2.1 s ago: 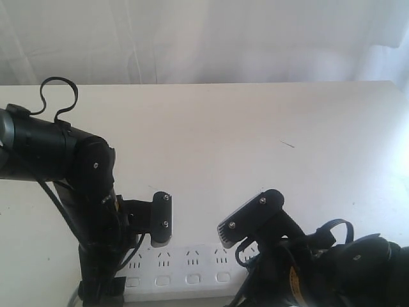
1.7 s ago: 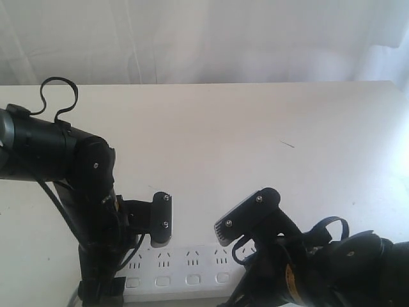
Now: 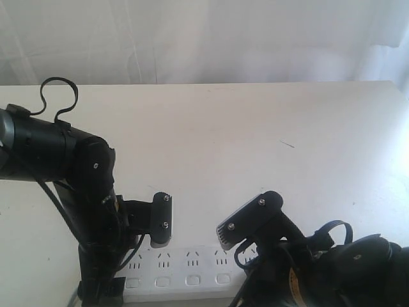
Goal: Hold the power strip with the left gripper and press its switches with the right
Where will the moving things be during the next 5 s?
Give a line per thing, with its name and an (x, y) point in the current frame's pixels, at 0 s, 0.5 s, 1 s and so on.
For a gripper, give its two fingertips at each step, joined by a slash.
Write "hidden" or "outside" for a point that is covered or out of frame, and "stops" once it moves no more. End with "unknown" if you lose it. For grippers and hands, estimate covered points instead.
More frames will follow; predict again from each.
white power strip: (187, 272) (187, 271) (186, 270) (185, 270) (184, 270) (188, 266) (192, 263) stops
robot's left gripper: (149, 214)/(149, 264) (149, 214)/(149, 264) (149, 214)/(150, 264) (146, 210)/(148, 263) (126, 199)/(130, 260) (166, 128)/(179, 197) (167, 127)/(177, 159) (204, 76)/(206, 78) (105, 12)/(108, 15) (120, 79)/(122, 82) (121, 67)/(124, 70)
robot's right gripper: (247, 270)/(248, 270) (249, 278)/(249, 278) (250, 278)/(250, 278) (277, 196)/(277, 196) (282, 195)/(282, 195) (283, 193)/(283, 193) (283, 194)/(283, 194) (283, 194)/(283, 194) (325, 173)/(326, 173) outside outside

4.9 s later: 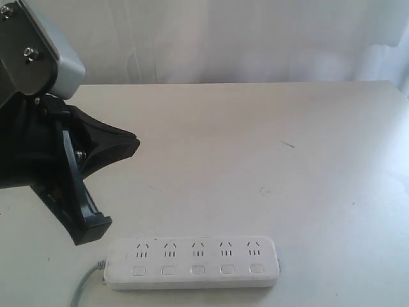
robot's left gripper: (121, 67)/(124, 70) (120, 70)/(123, 73) (116, 73)/(119, 76) (116, 77)/(118, 80) (115, 81)/(118, 84) (133, 123)/(136, 126) outside outside outside outside outside

